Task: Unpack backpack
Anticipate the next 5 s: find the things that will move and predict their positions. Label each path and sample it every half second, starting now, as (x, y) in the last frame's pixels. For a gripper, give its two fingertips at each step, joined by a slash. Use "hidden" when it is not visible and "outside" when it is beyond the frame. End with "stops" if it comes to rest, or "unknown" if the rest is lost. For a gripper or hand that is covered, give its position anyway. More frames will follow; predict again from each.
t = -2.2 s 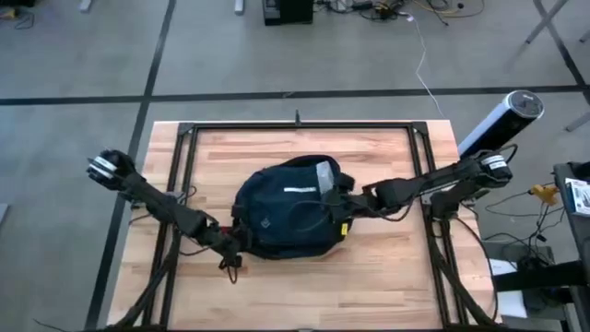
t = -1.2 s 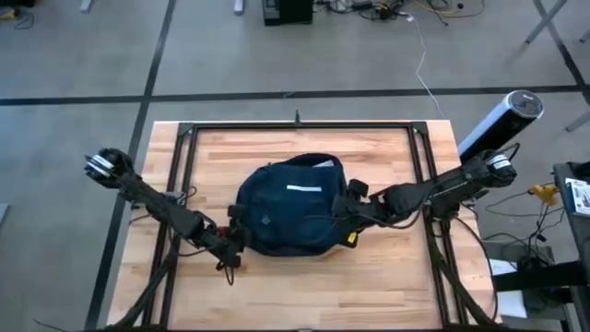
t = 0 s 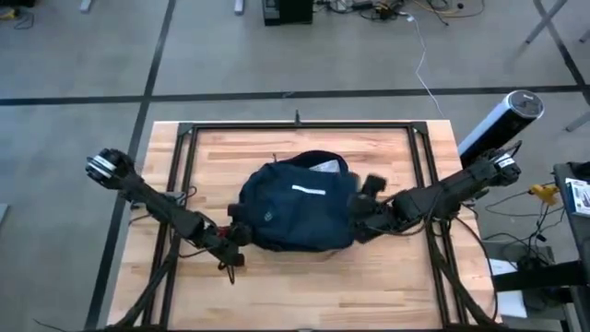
dark blue backpack: (299, 204) (301, 202) (301, 203) (301, 203) (301, 203) (301, 203) (306, 205) (312, 207) (308, 207) (307, 207) (303, 206)
left gripper: (256, 231)/(256, 232) (254, 228)/(254, 230) (255, 229)/(255, 230) (255, 228)/(255, 231) (255, 228)/(255, 231) (255, 228)/(255, 231) (246, 218)/(247, 227) (234, 205)/(236, 221) (254, 223)/(253, 244) (266, 235)/(263, 253) (260, 231)/(258, 243)
right gripper: (345, 206)/(343, 220) (304, 217)/(304, 235) (274, 227)/(279, 244) (268, 231)/(272, 245) (267, 234)/(270, 242) (267, 236)/(269, 240) (283, 240)/(285, 244) (304, 245)/(306, 249) (293, 244)/(295, 248) (289, 243)/(290, 247) (296, 244)/(297, 247)

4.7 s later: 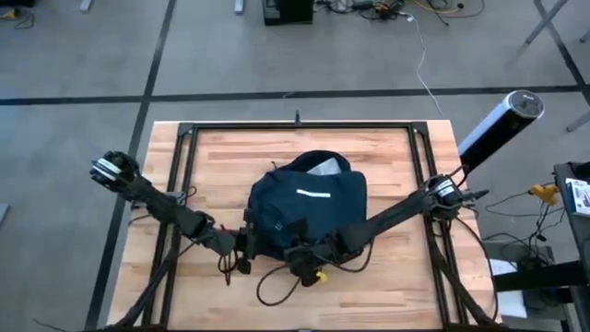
dark blue backpack: (307, 207) (301, 205) (294, 203) (291, 199) (289, 199) (290, 206) (291, 210) (293, 211) (289, 213) (280, 212) (273, 208)
left gripper: (268, 238)/(265, 253) (255, 227)/(253, 236) (241, 216)/(241, 220) (233, 198)/(231, 209) (244, 205)/(241, 224) (268, 225)/(264, 246) (288, 236)/(283, 254) (305, 241)/(301, 255) (290, 241)/(288, 249) (263, 233)/(262, 236) (255, 225)/(254, 228)
right gripper: (289, 243)/(290, 247) (300, 244)/(302, 248) (312, 244)/(314, 248) (316, 238)/(317, 242) (315, 236)/(316, 239) (314, 239)/(316, 243) (315, 242)/(317, 246) (316, 242)/(318, 246) (323, 245)/(325, 249) (323, 249)/(324, 255) (308, 247)/(310, 258)

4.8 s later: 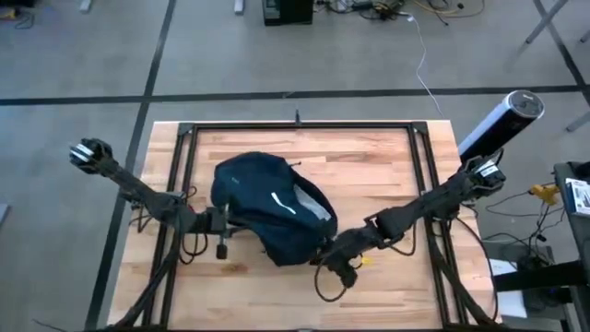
dark blue backpack: (273, 207) (274, 209) (275, 210) (275, 210) (275, 210) (271, 216) (270, 218) (268, 217) stops
left gripper: (253, 223)/(252, 227) (259, 227)/(258, 231) (260, 228)/(259, 231) (260, 228)/(259, 231) (259, 228)/(258, 231) (262, 235)/(260, 251) (279, 246)/(275, 264) (275, 250)/(275, 256) (260, 248)/(260, 252) stops
right gripper: (312, 251)/(313, 259) (302, 240)/(304, 257) (298, 240)/(300, 256) (296, 243)/(297, 255) (297, 244)/(298, 255) (296, 247)/(297, 252) (296, 247)/(297, 252) (300, 247)/(301, 252) (302, 242)/(303, 249) (283, 242)/(286, 258) (275, 244)/(279, 261)

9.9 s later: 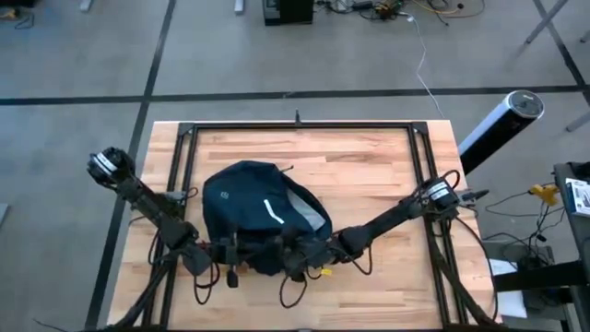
dark blue backpack: (264, 218) (264, 218) (264, 218) (264, 218) (262, 218) (256, 221) (251, 223) stops
left gripper: (262, 250)/(262, 253) (261, 251)/(261, 253) (261, 251)/(261, 254) (260, 250)/(260, 257) (253, 247)/(251, 264) (237, 239)/(233, 259) (239, 243)/(235, 265) (266, 261)/(263, 282) (275, 264)/(279, 283) (274, 270)/(278, 280) (251, 269)/(254, 274)
right gripper: (272, 246)/(277, 261) (274, 247)/(278, 261) (275, 248)/(279, 260) (278, 250)/(281, 257) (292, 252)/(295, 256) (300, 253)/(302, 257) (302, 255)/(304, 259) (297, 257)/(299, 261) stops

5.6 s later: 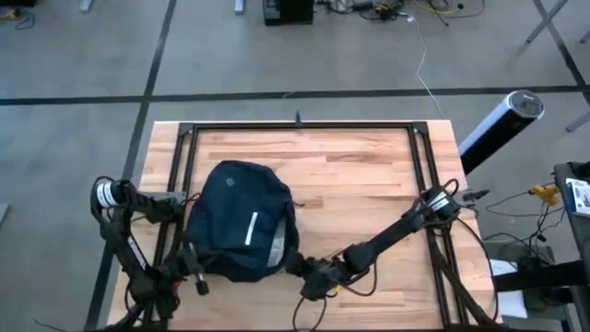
dark blue backpack: (242, 222) (239, 228) (237, 233) stops
left gripper: (218, 252)/(220, 255) (216, 266)/(219, 277) (222, 275)/(229, 293) (237, 280)/(246, 297) (244, 280)/(253, 296) (250, 280)/(260, 295) (256, 279)/(264, 292) (260, 275)/(265, 284) (258, 278)/(261, 281) stops
right gripper: (289, 261)/(289, 265) (280, 266)/(280, 270) (277, 272)/(279, 278) (273, 272)/(277, 283) (272, 272)/(275, 284) (270, 273)/(273, 284) (269, 273)/(272, 284) (272, 271)/(274, 279) (280, 265)/(283, 273) (276, 272)/(278, 282) (270, 274)/(272, 287)

